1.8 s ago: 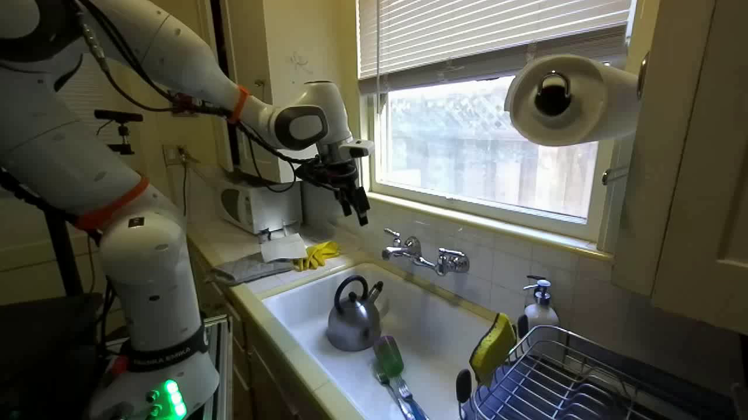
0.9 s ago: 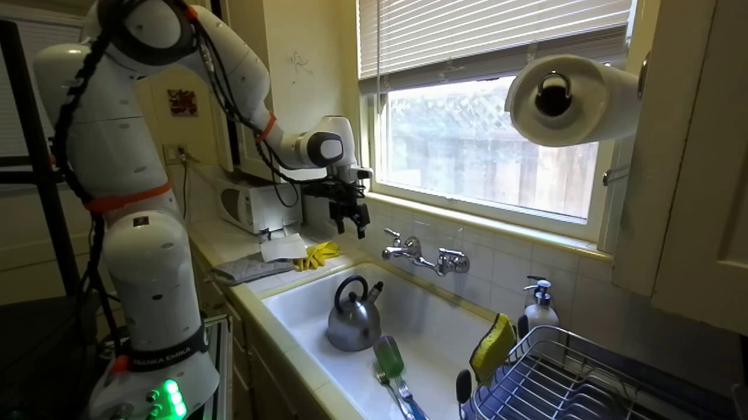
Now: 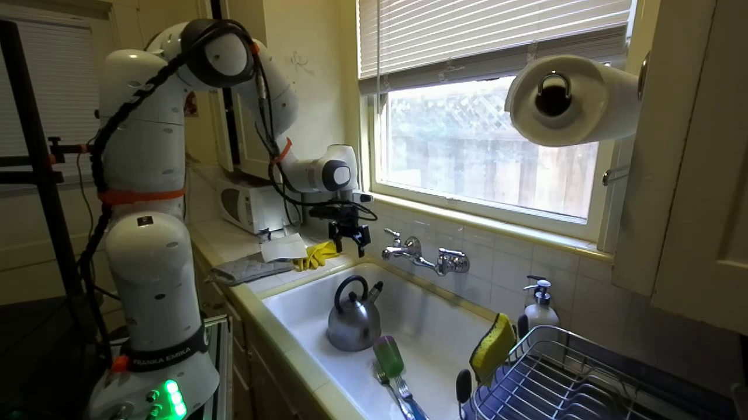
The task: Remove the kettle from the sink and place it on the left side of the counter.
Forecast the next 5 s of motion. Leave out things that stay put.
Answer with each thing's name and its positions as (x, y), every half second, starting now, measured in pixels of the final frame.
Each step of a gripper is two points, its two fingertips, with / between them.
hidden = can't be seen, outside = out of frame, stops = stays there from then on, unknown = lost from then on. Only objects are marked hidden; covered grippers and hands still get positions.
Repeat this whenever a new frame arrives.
steel kettle with black handle: (353, 317) (353, 317) (353, 317) (353, 317) (353, 317) (339, 318) (330, 303) (326, 277) (327, 256) (323, 250) (319, 250)
gripper: (361, 257)/(341, 253) (358, 276)/(338, 273) (356, 284)/(337, 281) (358, 294)/(346, 292) (355, 290)/(353, 290) (341, 289)/(339, 288) (326, 273)/(324, 272) (327, 242)/(324, 242) (333, 220)/(330, 220) (327, 219)/(324, 220) (320, 219)/(318, 220)

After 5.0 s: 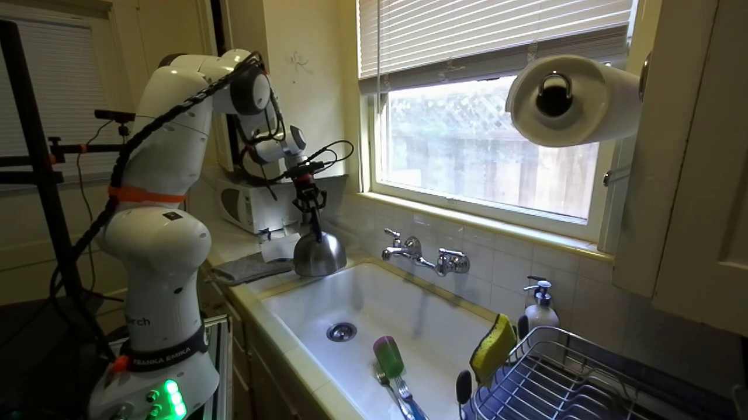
steel kettle with black handle: (319, 250) (313, 254) (305, 255) (299, 255) (298, 256) (306, 259) (302, 258) (292, 254) (277, 249) (272, 250) (276, 255)
gray cloth: (250, 270) (250, 270) (250, 270) (250, 270) (250, 270) (250, 270) (248, 270) (245, 269) (237, 267) stops
gripper: (320, 219)/(318, 220) (313, 223)/(311, 224) (305, 221)/(302, 222) (303, 221)/(301, 222) (303, 222)/(301, 224) (309, 227)/(307, 228) (307, 229)/(305, 231) (290, 222)/(288, 223) (277, 213)/(275, 214) (281, 217)/(279, 219) (285, 223)/(283, 224)

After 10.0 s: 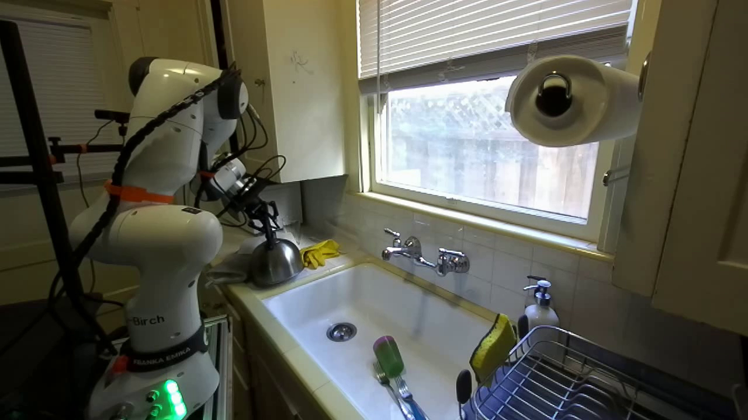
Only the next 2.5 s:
gripper: (280, 226)/(278, 228) (280, 229)/(278, 231) (281, 226)/(270, 235) (281, 219)/(263, 234) (275, 203)/(260, 219) (272, 206)/(261, 221)

